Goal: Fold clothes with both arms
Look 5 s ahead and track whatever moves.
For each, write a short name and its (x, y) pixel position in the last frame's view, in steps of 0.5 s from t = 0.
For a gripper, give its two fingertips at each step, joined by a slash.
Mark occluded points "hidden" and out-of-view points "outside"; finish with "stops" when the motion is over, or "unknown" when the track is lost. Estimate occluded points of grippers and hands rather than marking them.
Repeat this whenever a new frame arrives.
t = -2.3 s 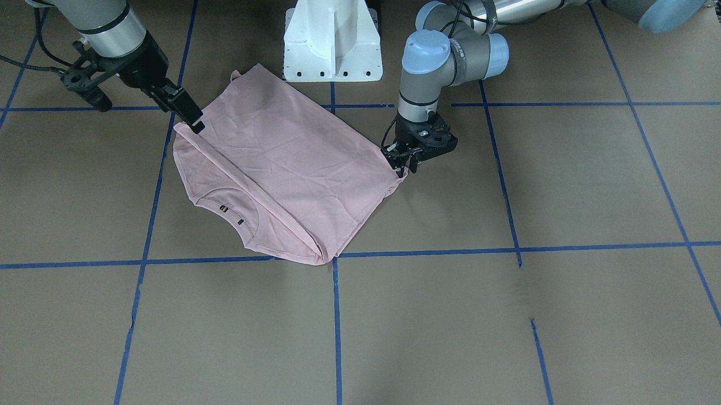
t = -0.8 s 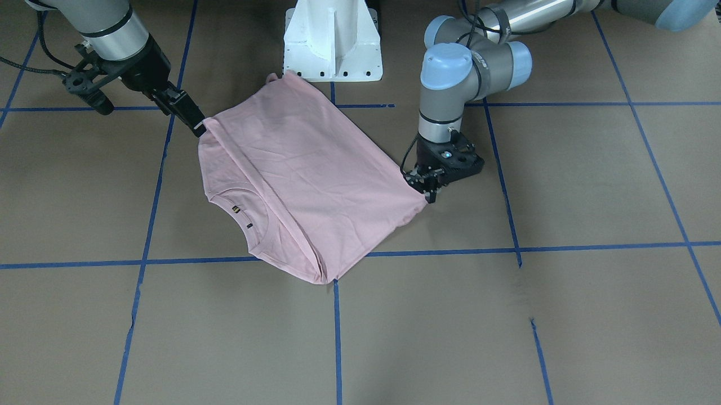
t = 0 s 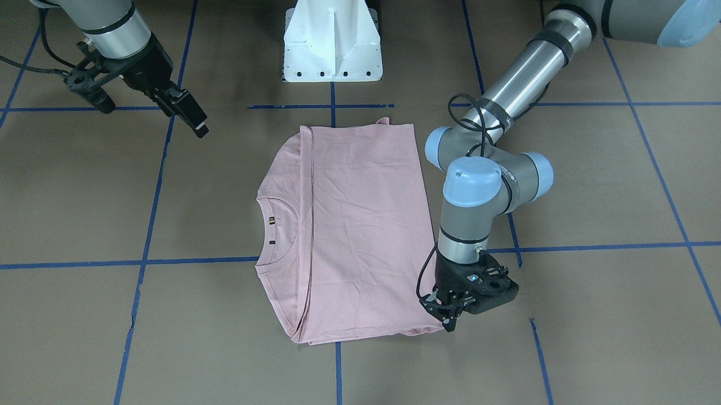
robot's left gripper: (447, 331)/(447, 331) (458, 306)/(441, 310) (463, 270)/(446, 272) (463, 267)/(447, 269) (463, 266)/(446, 269) (463, 266)/(446, 269) (463, 266)/(446, 269) (463, 266)/(446, 268) stops
robot's right gripper: (204, 134)/(175, 115) (241, 141)/(209, 125) (307, 144)/(272, 133) (320, 136)/(283, 131) (321, 132)/(284, 129) (318, 133)/(282, 131) (314, 135)/(279, 132) (289, 139)/(253, 136) (271, 138)/(233, 136) (304, 143)/(270, 133) (303, 151)/(282, 137)

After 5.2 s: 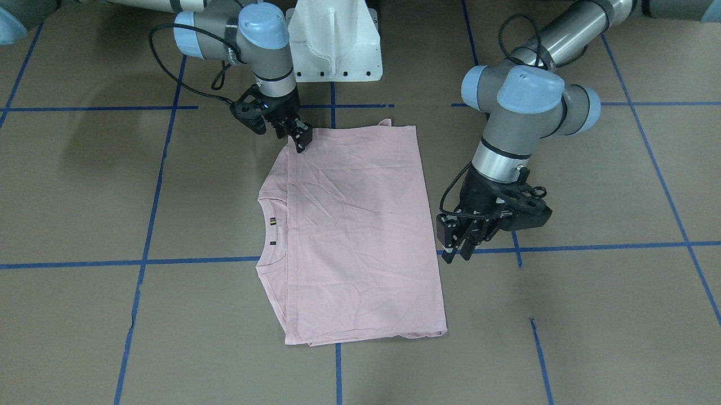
robot's left gripper: (463, 260)/(446, 263) (463, 260)/(446, 263) (462, 260)/(445, 263) (463, 260)/(446, 263) (459, 256)/(442, 258) (417, 175)/(401, 179) (421, 139)/(400, 145) (419, 133)/(399, 140) (414, 128)/(396, 135) (412, 127)/(397, 133) (403, 128)/(403, 128)

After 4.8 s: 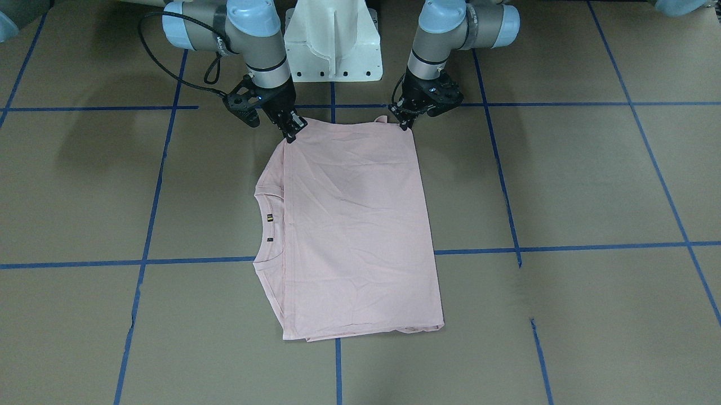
pink T-shirt: (348, 232) (347, 227) (340, 203) (338, 207) (343, 227) (346, 235) (348, 242) stops
robot's left gripper: (408, 129)/(400, 132) (401, 117)/(400, 117) (400, 80)/(399, 80) (413, 157)/(413, 157) (428, 231)/(427, 231) (456, 296)/(441, 300) (446, 277)/(428, 280) (441, 243)/(441, 243) (543, 237)/(543, 237) (715, 227)/(712, 227) outside
robot's right gripper: (291, 142)/(290, 141) (290, 140)/(289, 139) (269, 105)/(268, 104) (278, 166)/(277, 165) (291, 245)/(290, 244) (286, 310)/(274, 299) (279, 312)/(250, 287) (248, 267)/(220, 246) (126, 253)/(90, 240) outside outside

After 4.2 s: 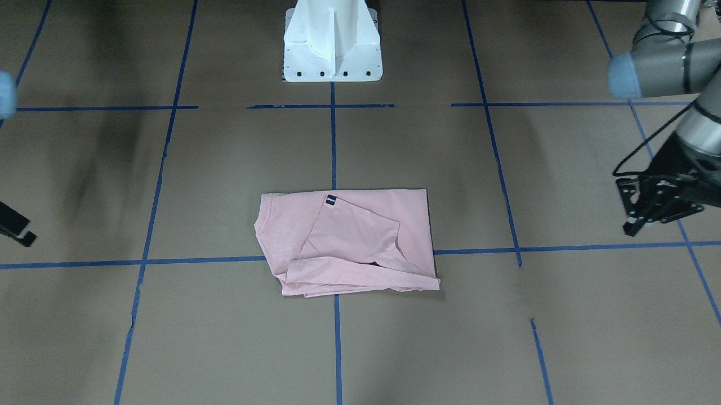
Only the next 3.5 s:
robot's left gripper: (625, 236)/(625, 236) outside outside outside stops
robot's right gripper: (36, 245)/outside outside outside outside outside outside outside outside

